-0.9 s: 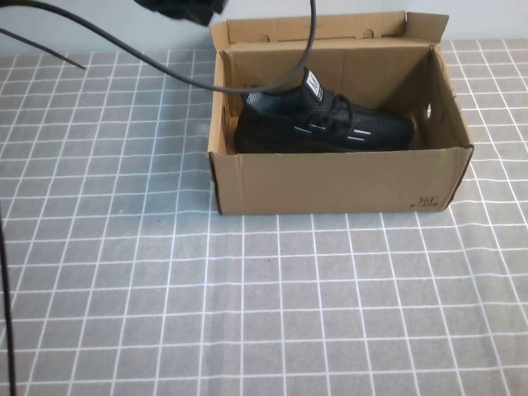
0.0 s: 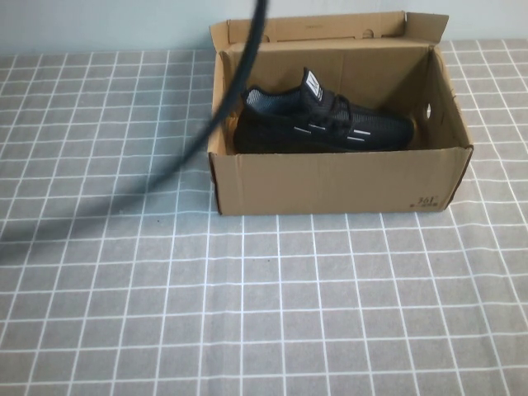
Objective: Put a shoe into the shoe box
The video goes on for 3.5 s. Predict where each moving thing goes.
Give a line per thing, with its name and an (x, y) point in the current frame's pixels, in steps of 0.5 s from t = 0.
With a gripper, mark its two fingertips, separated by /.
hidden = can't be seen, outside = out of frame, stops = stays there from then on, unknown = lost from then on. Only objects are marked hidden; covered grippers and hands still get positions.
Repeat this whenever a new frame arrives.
robot's left gripper: outside (12, 218)/(12, 218) (68, 355)/(68, 355) (80, 378)/(80, 378) stops

